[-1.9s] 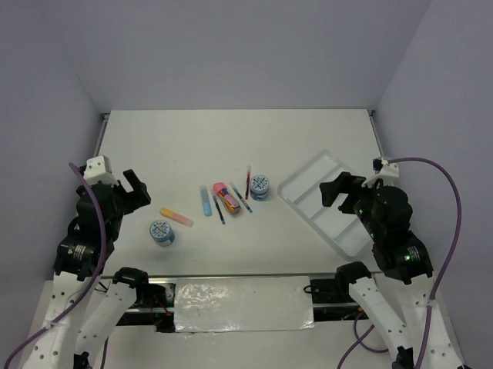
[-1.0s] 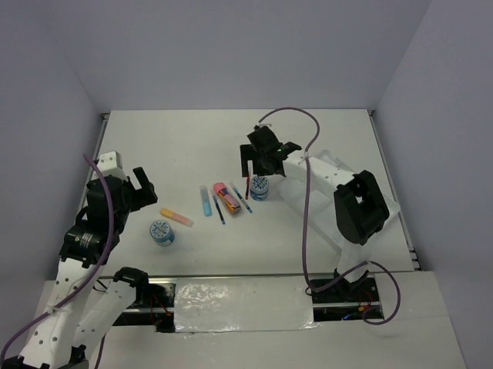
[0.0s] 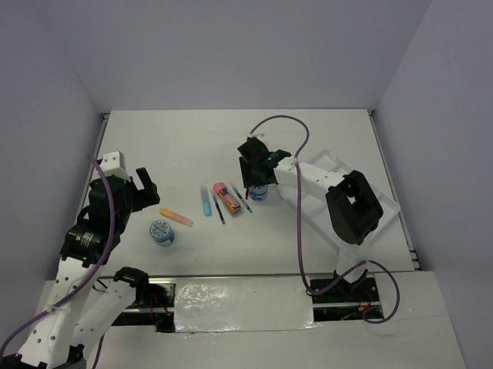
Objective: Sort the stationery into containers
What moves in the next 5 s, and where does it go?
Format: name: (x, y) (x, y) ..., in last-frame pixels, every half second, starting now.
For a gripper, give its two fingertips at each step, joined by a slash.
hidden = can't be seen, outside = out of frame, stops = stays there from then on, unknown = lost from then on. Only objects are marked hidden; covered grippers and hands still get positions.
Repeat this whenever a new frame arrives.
blue round jar: (259, 188) (293, 165) (319, 152) (323, 163) (323, 163) (323, 163) (323, 163) (323, 163) hidden hidden hidden
blue round jar: (162, 232) (162, 232) (162, 232) (162, 232) (162, 232) (162, 232) hidden (211, 168) (259, 170) (303, 172) (303, 173)
robot's left gripper: (125, 192)/(154, 185) (126, 192)/(155, 185) (126, 192)/(155, 185) (127, 192)/(156, 186) (90, 208)/(117, 189) (71, 221)/(95, 195) (72, 219)/(96, 195) (73, 217)/(98, 193) (92, 203)/(120, 186) (98, 201)/(127, 186) (100, 199)/(128, 184)
robot's right gripper: (250, 183)/(267, 180) (258, 161)/(276, 160) (315, 144)/(333, 149) (314, 151)/(337, 158) (201, 185)/(224, 172) (153, 240)/(170, 219) (157, 241)/(169, 226) (194, 191)/(210, 179) (289, 158)/(307, 160) (295, 170)/(313, 173) (296, 170)/(314, 173)

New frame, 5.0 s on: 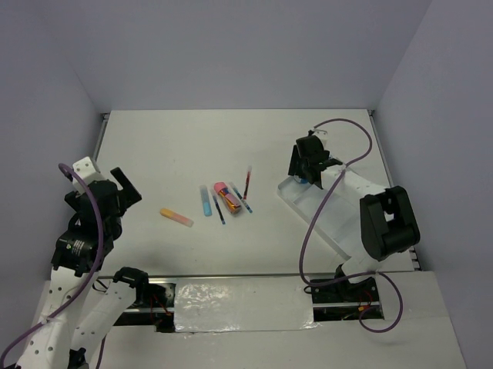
pink-capped pencil tube: (228, 198) (228, 198) (228, 198) (229, 198) (228, 198) (230, 196) (316, 181) (329, 182) stops
robot's right gripper: (296, 170)/(314, 173) (295, 172)/(318, 177) (233, 173)/(256, 166) (222, 198)/(238, 190) (222, 202)/(235, 195) (224, 201)/(235, 196) (322, 168)/(332, 176) (328, 173)/(339, 187) (292, 154)/(311, 164) (247, 177)/(265, 176) (245, 180)/(258, 179)

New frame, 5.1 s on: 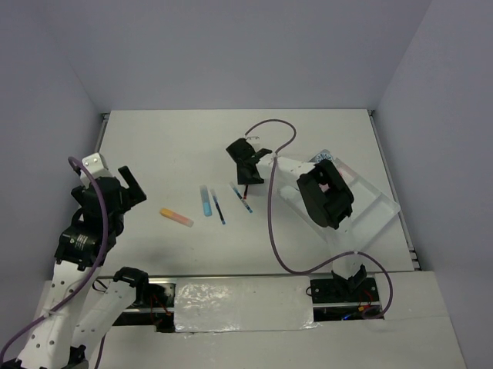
red pen: (247, 183) (262, 182) (329, 172) (340, 200) (336, 204) hidden hidden (336, 204) (336, 204) (335, 203) hidden
teal blue pen: (241, 198) (241, 198) (241, 198) (241, 198) (241, 198) (241, 198) (268, 190) (320, 175) (339, 193) (338, 203) hidden
robot's right gripper: (245, 182)/(256, 181) (250, 183)/(250, 183) (336, 173)/(336, 173) (341, 194)/(347, 201) (284, 180)/(297, 183) (241, 199)/(250, 196) (238, 195)/(239, 195) (314, 169)/(314, 169) (350, 189)/(350, 189) (340, 188)/(352, 202) (223, 187)/(234, 184)

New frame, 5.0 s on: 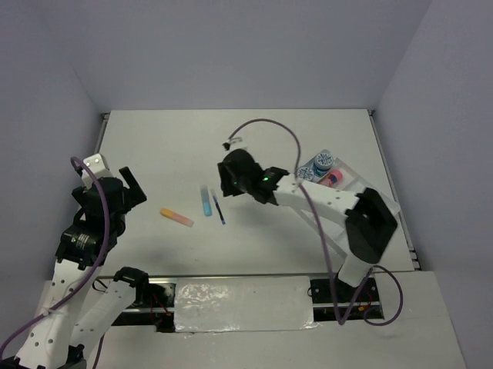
dark blue pen: (218, 207) (227, 206) (248, 204) (283, 196) (322, 204) (339, 209) hidden (339, 209) stops
light blue highlighter: (206, 201) (206, 201) (206, 201) (206, 201) (206, 201) (206, 201) (206, 201) (206, 201) (241, 201) (329, 204) (368, 215)
robot's left gripper: (105, 198)/(134, 185) (106, 198)/(136, 185) (107, 197)/(136, 185) (108, 197)/(137, 185) (108, 197)/(138, 185) (108, 197)/(138, 185) (105, 197)/(135, 185) (105, 197)/(135, 185) (107, 197)/(137, 185) (111, 196)/(141, 185) (115, 196)/(144, 186)
robot's right gripper: (223, 187)/(234, 184) (217, 208)/(226, 204) (222, 206)/(222, 206) (310, 177)/(310, 177) (345, 199)/(345, 199) (328, 189)/(341, 200) (202, 190)/(226, 184) (204, 205)/(215, 201) (230, 204)/(235, 203) (354, 197)/(359, 201) (363, 216)/(367, 222)

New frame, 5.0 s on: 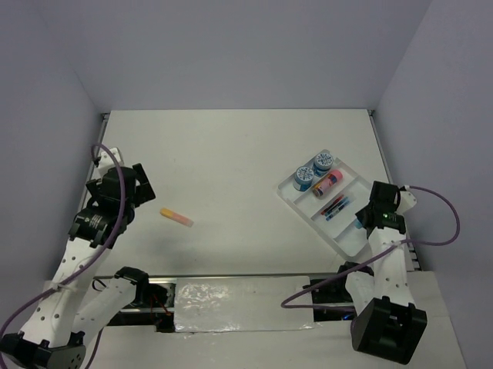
light blue highlighter: (368, 216) (371, 230) hidden (371, 232) (371, 232) (371, 232) hidden hidden hidden (371, 232) (371, 232)
orange highlighter: (176, 218) (176, 218) (175, 217) (174, 217) (179, 218) (185, 218) (199, 217) (214, 217) (252, 214) (335, 210) hidden
robot's left gripper: (115, 196)/(144, 186) (117, 198)/(146, 189) (144, 216)/(165, 199) (155, 224)/(171, 207) (160, 217)/(165, 211) (170, 212)/(174, 206) (190, 211)/(195, 207) (211, 203)/(216, 201) (208, 202)/(224, 195) (136, 189)/(164, 177) (128, 207)/(159, 199)
robot's right gripper: (364, 217)/(369, 222) (364, 213)/(377, 230) (308, 191)/(331, 199) (266, 223)/(290, 216) (259, 224)/(281, 216) (251, 227)/(272, 219) (236, 232)/(256, 223) (220, 217)/(238, 212) (219, 220)/(222, 219) (345, 197)/(348, 199) (364, 217)/(367, 220)

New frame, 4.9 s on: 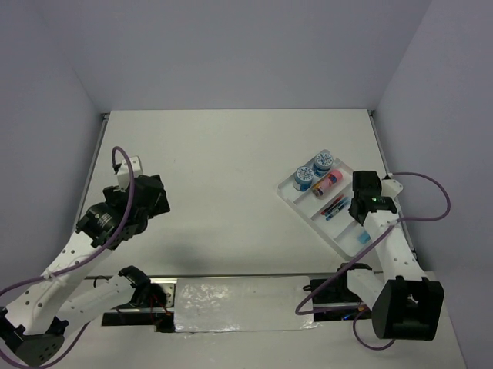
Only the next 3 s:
orange highlighter: hidden (367, 214) (361, 221) stops
robot's left gripper: (129, 207)/(159, 199) (121, 208)/(151, 198) (120, 208)/(150, 197) (118, 203)/(149, 193) (80, 211)/(113, 197) (71, 218)/(103, 203) (82, 218)/(114, 205)
robot's right gripper: (362, 217)/(365, 219) (370, 225)/(375, 230) (363, 219)/(377, 232) (334, 176)/(362, 184) (379, 221)/(412, 223) (380, 234)/(413, 236) (379, 234)/(411, 236)

